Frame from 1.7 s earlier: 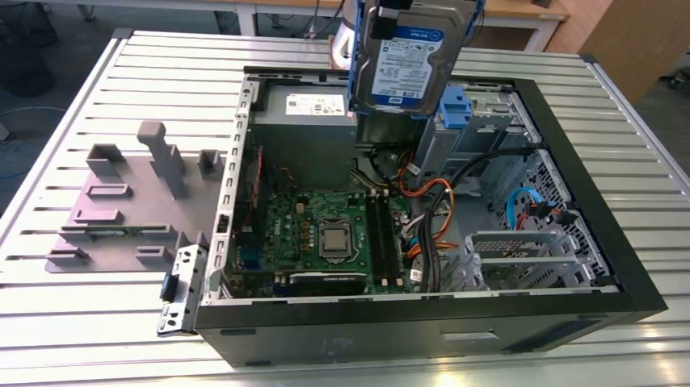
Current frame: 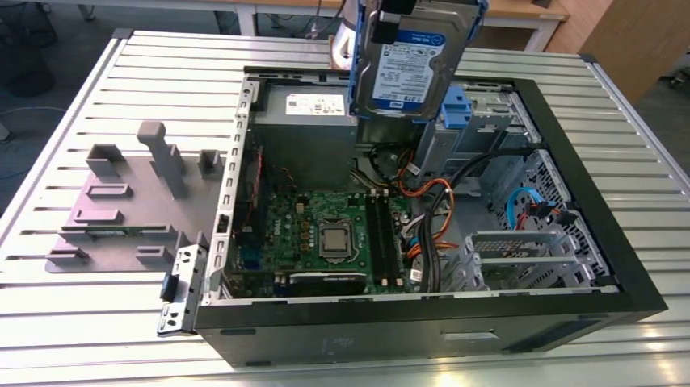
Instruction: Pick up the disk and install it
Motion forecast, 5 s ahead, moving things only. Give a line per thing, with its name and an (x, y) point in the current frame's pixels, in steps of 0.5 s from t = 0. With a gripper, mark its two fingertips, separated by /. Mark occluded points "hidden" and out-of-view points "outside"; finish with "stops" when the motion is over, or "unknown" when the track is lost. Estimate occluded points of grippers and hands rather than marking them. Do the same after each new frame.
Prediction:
hard disk in blue caddy: (408, 61) (408, 63) (409, 64) (410, 65) (411, 66) (411, 68) (411, 69) stops

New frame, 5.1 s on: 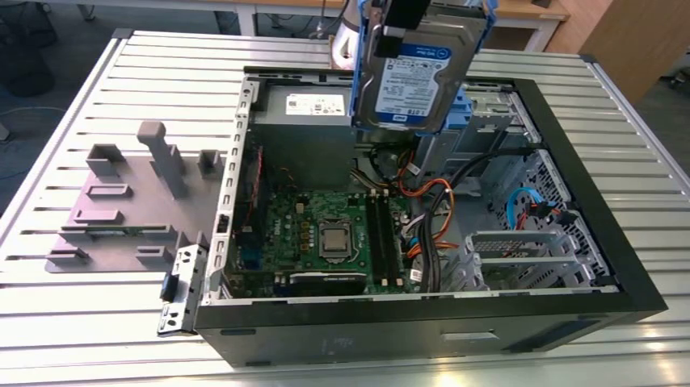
gripper: (389, 46)/(390, 62) (390, 47)/(391, 64) (390, 49)/(391, 66) (391, 50)/(392, 67) (391, 51)/(393, 68) (392, 52)/(393, 70) (392, 53)/(394, 71) stops

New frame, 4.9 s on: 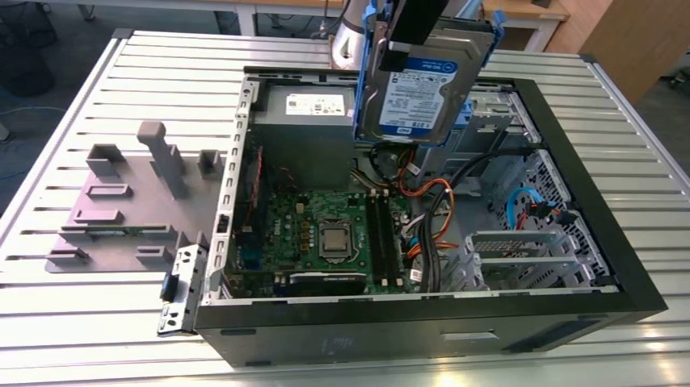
hard disk in blue caddy: (419, 86) (420, 87) (421, 88) (421, 90) (422, 92) (422, 93) (423, 94) (424, 95) stops
gripper: (394, 58)/(396, 76) (395, 59)/(397, 77) (395, 60)/(397, 78) (395, 62)/(397, 80) (396, 63)/(397, 81) (396, 64)/(398, 82) (398, 65)/(400, 83) (400, 66)/(402, 83) (402, 66)/(404, 84) stops

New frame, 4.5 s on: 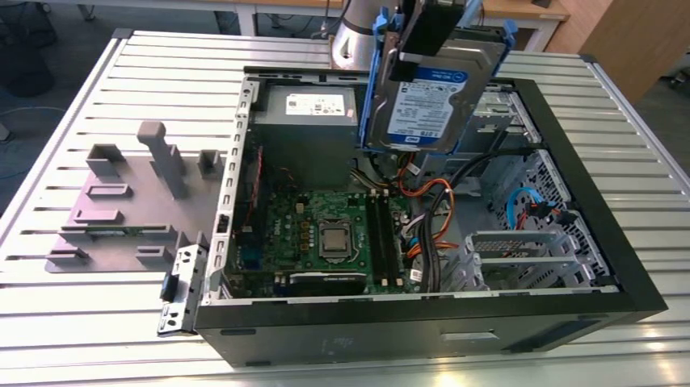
hard disk in blue caddy: (427, 96) (429, 96) (431, 97) (432, 98) (434, 99) (435, 100) (437, 100) (438, 101) stops
gripper: (404, 67)/(406, 85) (405, 67)/(408, 85) (407, 68)/(409, 86) (408, 69)/(411, 87) (410, 70)/(412, 88) (411, 70)/(414, 88) (413, 71)/(416, 89) (415, 72)/(417, 90) (416, 73)/(419, 91) stops

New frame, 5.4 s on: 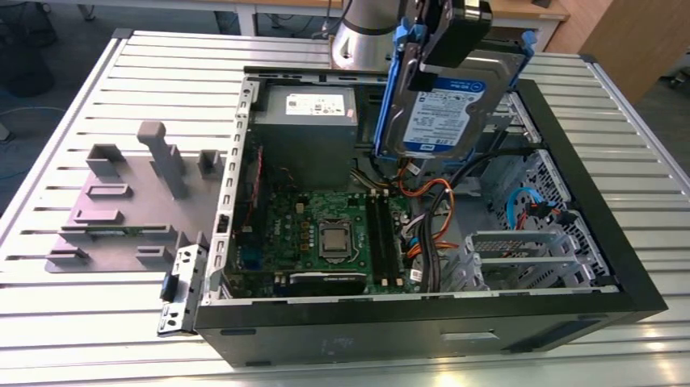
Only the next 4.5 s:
hard disk in blue caddy: (444, 104) (445, 105) (447, 106) (448, 107) (450, 109) (451, 109) (452, 110) stops
gripper: (421, 75)/(424, 93) (422, 76)/(425, 94) (424, 77)/(427, 95) (425, 78)/(428, 96) (426, 78)/(429, 97) (427, 79)/(430, 98) (428, 80)/(432, 98) stops

